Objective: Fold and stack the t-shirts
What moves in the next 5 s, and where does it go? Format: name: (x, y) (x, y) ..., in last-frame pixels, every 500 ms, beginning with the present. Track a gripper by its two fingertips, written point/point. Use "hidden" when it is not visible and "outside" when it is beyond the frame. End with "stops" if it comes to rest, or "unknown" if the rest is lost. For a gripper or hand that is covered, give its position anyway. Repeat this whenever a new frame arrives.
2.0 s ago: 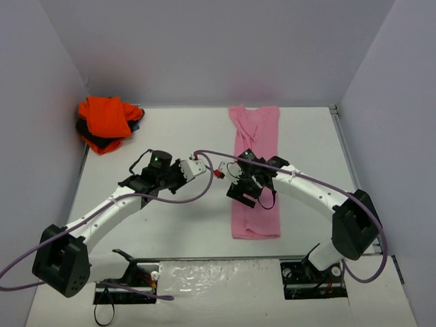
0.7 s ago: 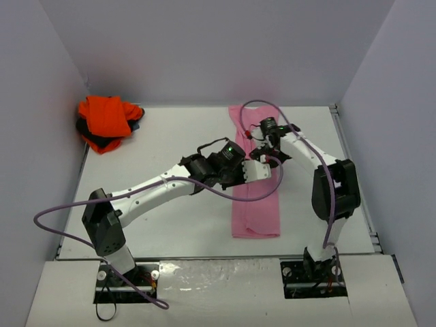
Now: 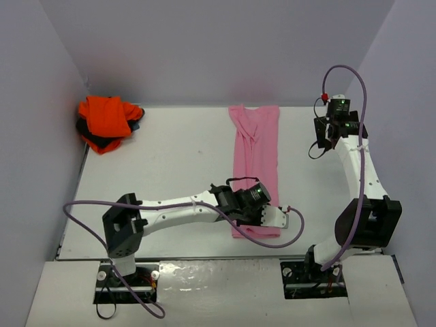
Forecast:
robot's left gripper: (250, 216)/(250, 218) (249, 225)/(248, 228) (247, 214)/(247, 216) (248, 225)/(248, 227) (254, 240)/(253, 242) (255, 243)/(254, 246) (256, 230)/(255, 241) (257, 224)/(256, 236) stops
robot's right gripper: (328, 144)/(349, 141) (333, 144)/(354, 141) (335, 144)/(356, 141) (336, 146)/(358, 143) (336, 148)/(358, 145) (335, 149)/(357, 146) stops

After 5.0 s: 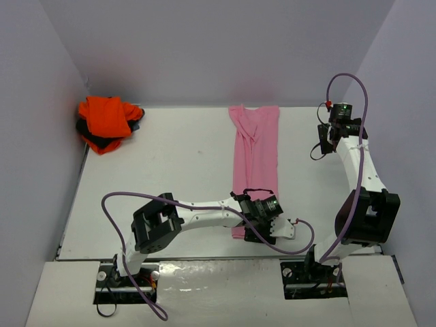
robot's left gripper: (257, 224)/(255, 237) (257, 226)/(255, 240) (258, 234)/(258, 235) (258, 230)/(258, 230) (257, 206)/(257, 206) (254, 215)/(254, 215) (255, 182)/(255, 182) (264, 173)/(264, 173) (253, 158)/(253, 160) (257, 151)/(258, 162) (221, 116)/(221, 116)
robot's right gripper: (333, 151)/(354, 148) (332, 151)/(354, 148) (331, 152)/(352, 149) (331, 152)/(352, 149) (332, 152)/(354, 150) (332, 152)/(354, 149) (331, 150)/(352, 148) (338, 135)/(360, 133) (333, 140)/(354, 138) (328, 140)/(349, 138) (291, 141)/(291, 141)

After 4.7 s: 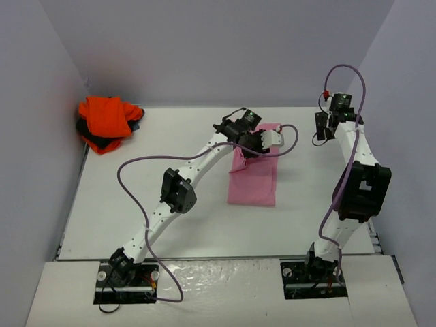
pink t-shirt: (253, 165) (253, 165) (253, 165) (253, 165) (253, 165) (253, 165) (253, 165) (253, 165) (253, 165) (251, 170) (245, 183)
robot's left gripper: (255, 150)/(256, 157) (161, 95)/(161, 95) (134, 114)/(134, 114) (133, 119)/(133, 119) (135, 123)/(135, 123) (130, 121)/(137, 124) (130, 124)/(138, 128) (129, 124)/(137, 127) (130, 127)/(138, 130) stops
robot's right gripper: (324, 137)/(344, 135) (271, 158)/(271, 158) (253, 181)/(253, 181) (243, 177)/(243, 177) (240, 157)/(243, 154) (253, 184)/(260, 168) (258, 196)/(263, 177) (248, 211)/(251, 195) (242, 209)/(247, 193) (246, 201)/(246, 201) (238, 218)/(238, 217)

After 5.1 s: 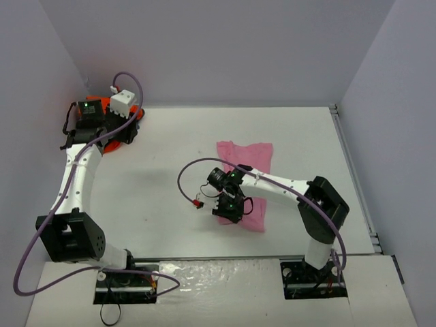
pink t-shirt: (244, 185) (236, 177) (246, 154) (241, 146) (225, 159) (211, 176) (210, 188) (210, 200) (208, 200) (203, 191) (197, 181)
robot's left gripper: (129, 129)/(137, 132) (130, 130)/(138, 133) (130, 131)/(138, 135) (132, 132)/(139, 135) (130, 129)/(138, 133) (130, 130)/(138, 134) (131, 132)/(139, 136) (130, 133)/(138, 138) (132, 136)/(140, 140) (134, 139)/(142, 143) (136, 141)/(143, 145)
robot's right gripper: (235, 222)/(235, 221) (230, 178)/(231, 177) (248, 140)/(248, 139) (231, 138)/(232, 137) (226, 152)/(226, 151) (205, 173)/(205, 172) (210, 197)/(210, 197) (214, 206)/(214, 205) (212, 203)/(212, 202) (203, 177)/(203, 176) (197, 166)/(197, 165)

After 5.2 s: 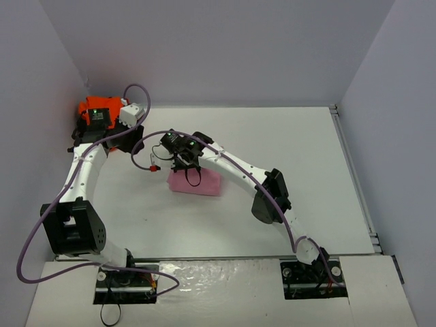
pink t-shirt: (195, 176) (193, 163) (194, 162) (194, 161) (195, 162) (194, 161) (204, 166) (207, 168) (173, 133) (165, 135) (164, 138)
robot's left gripper: (136, 142)/(144, 146) (137, 142)/(144, 146) (137, 142)/(145, 145) (139, 143)/(147, 147) (166, 156)/(174, 157) (173, 159)/(181, 157) (187, 160)/(193, 158) (197, 167)/(197, 167) (159, 123)/(159, 123) (152, 124)/(153, 124) (151, 133)/(152, 133)
robot's right gripper: (194, 160)/(194, 159) (195, 141)/(197, 119) (215, 122)/(219, 106) (219, 109)/(232, 92) (245, 147)/(260, 135) (237, 148)/(251, 136) (238, 151)/(240, 150) (227, 163)/(227, 163) (239, 152)/(239, 152) stops

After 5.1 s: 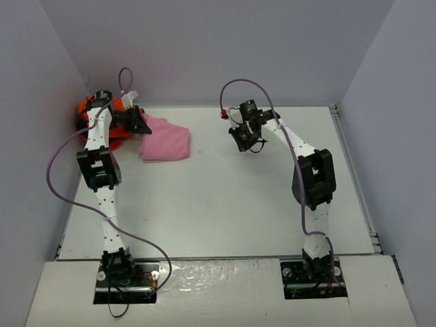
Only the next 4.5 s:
pink t-shirt: (164, 139) (135, 120) (104, 120) (108, 125) (109, 128) stops
robot's left gripper: (151, 133)/(152, 133) (129, 110)/(129, 111) (77, 117)/(78, 117) (76, 114)/(95, 111) (36, 68)/(65, 68) (111, 112)/(127, 111) (125, 175)/(135, 174) (124, 177)/(144, 176) (119, 174)/(141, 171) (118, 175)/(140, 172)
robot's right gripper: (240, 151)/(240, 151) (239, 152)/(239, 152) (234, 155)/(234, 155) (222, 158)/(222, 158) (248, 135)/(249, 133) (283, 131)/(297, 123) (296, 163)/(310, 162) (287, 163)/(309, 162) (287, 167)/(309, 168) (286, 168)/(307, 167)

